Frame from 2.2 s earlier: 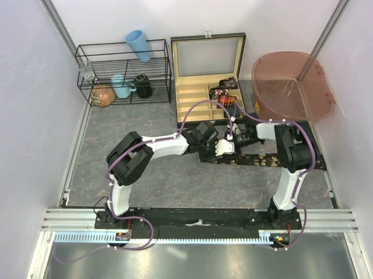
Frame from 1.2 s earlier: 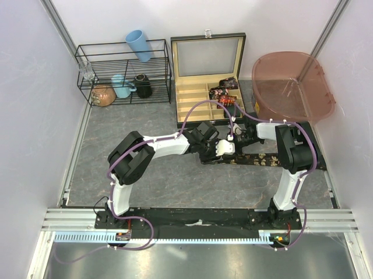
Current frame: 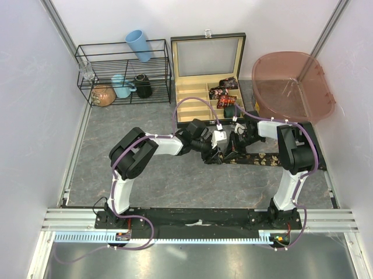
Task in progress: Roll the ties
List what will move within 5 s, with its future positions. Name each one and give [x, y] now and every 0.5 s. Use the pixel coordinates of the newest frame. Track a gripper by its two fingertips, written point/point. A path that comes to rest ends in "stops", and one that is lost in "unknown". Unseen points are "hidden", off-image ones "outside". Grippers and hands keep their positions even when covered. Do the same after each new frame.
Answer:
robot's left gripper: [220, 155]/[222, 163] [216, 155]/[217, 160] [213, 156]/[213, 161] [212, 156]/[213, 161] [212, 153]/[213, 163] [215, 153]/[218, 165] [220, 155]/[222, 161] [214, 156]/[216, 161] stops
robot's right gripper: [223, 159]/[223, 159] [220, 156]/[222, 157] [219, 152]/[225, 156] [215, 154]/[215, 154] [220, 157]/[220, 157] [224, 157]/[224, 157] [224, 157]/[224, 157] [220, 153]/[221, 153] [228, 161]/[230, 161] stops

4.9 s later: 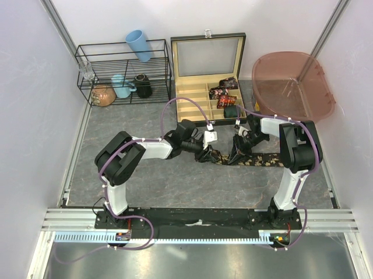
robot's right gripper: [229, 162]/[231, 163] [226, 161]/[230, 162] [217, 151]/[223, 154] [213, 155]/[217, 156] [217, 156]/[217, 156] [223, 157]/[223, 157] [223, 157]/[223, 157] [224, 153]/[228, 154] [229, 159]/[231, 160] stops

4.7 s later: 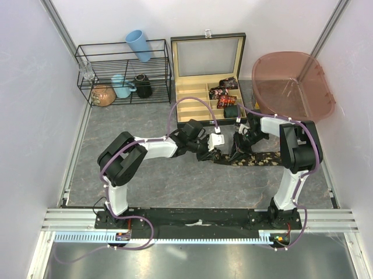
robot's left gripper: [215, 154]/[215, 158] [214, 157]/[214, 161] [215, 155]/[215, 159] [215, 155]/[215, 159] [213, 152]/[214, 162] [212, 148]/[215, 160] [220, 150]/[223, 163] [227, 154]/[229, 161] [218, 154]/[219, 161] [214, 155]/[215, 162] [215, 156]/[215, 162]
robot's right gripper: [229, 160]/[231, 161] [228, 160]/[230, 161] [223, 153]/[230, 156] [217, 154]/[221, 156] [222, 156]/[222, 156] [226, 157]/[226, 157] [230, 158]/[230, 158] [230, 158]/[230, 158] [224, 153]/[228, 153] [220, 151]/[225, 154] [220, 157]/[220, 157]

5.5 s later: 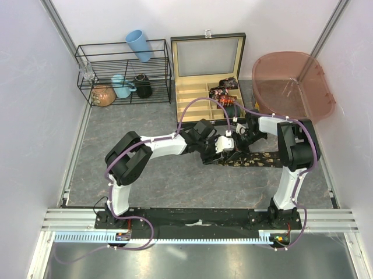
robot's left gripper: [217, 152]/[217, 163] [222, 151]/[223, 165] [225, 156]/[226, 162] [224, 157]/[224, 163] [224, 158]/[223, 164] [224, 157]/[224, 164] [228, 152]/[228, 163] [227, 155]/[230, 167] [230, 156]/[232, 162] [219, 154]/[220, 159] [219, 153]/[219, 159]
robot's right gripper: [227, 160]/[227, 160] [229, 161]/[229, 161] [230, 161]/[230, 161] [232, 153]/[238, 155] [225, 157]/[229, 158] [228, 158]/[228, 158] [235, 158]/[235, 158] [235, 158]/[235, 158] [235, 159]/[235, 159] [224, 154]/[224, 154] [226, 145]/[232, 147]

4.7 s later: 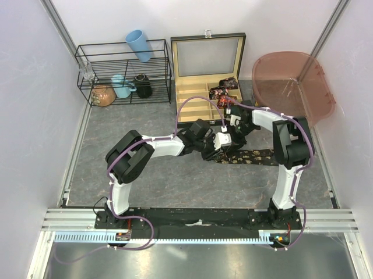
robot's left gripper: [219, 153]/[220, 159] [219, 153]/[219, 159] [219, 154]/[219, 159] [223, 150]/[223, 162] [228, 147]/[229, 163] [234, 152]/[236, 162] [227, 156]/[227, 161] [226, 156]/[226, 160] [225, 155]/[226, 160] [225, 154]/[226, 161] [227, 152]/[229, 161]
robot's right gripper: [224, 152]/[227, 152] [224, 149]/[229, 152] [224, 155]/[224, 155] [234, 158]/[234, 158] [238, 160]/[238, 160] [237, 160]/[237, 160] [233, 158]/[234, 158] [232, 146]/[239, 148] [228, 152]/[233, 154] [230, 153]/[230, 153] [234, 153]/[234, 153]

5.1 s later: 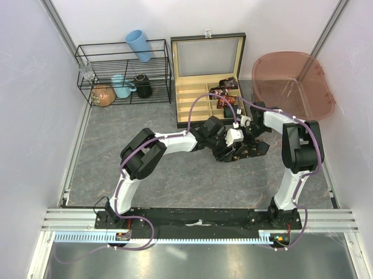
black tie with gold floral pattern: [247, 151] [246, 152] [244, 153] [243, 153] [243, 153] [243, 153] [243, 152] [244, 150] [241, 151] [236, 153] [231, 155]
robot's left gripper: [228, 151]/[231, 160] [229, 152]/[230, 157] [227, 151]/[229, 156] [226, 151]/[228, 156] [225, 151]/[227, 156] [225, 151]/[226, 156] [227, 149]/[229, 159] [230, 145]/[234, 158] [231, 145]/[234, 157] [222, 153]/[223, 159] [219, 154]/[220, 160]
robot's right gripper: [234, 153]/[234, 153] [238, 146]/[239, 147] [239, 150]/[240, 150] [237, 150]/[240, 150] [229, 147]/[235, 150] [229, 150]/[229, 150] [231, 152]/[231, 152] [236, 153]/[236, 153] [236, 153]/[236, 153] [225, 157]/[225, 157] [231, 147]/[233, 148]

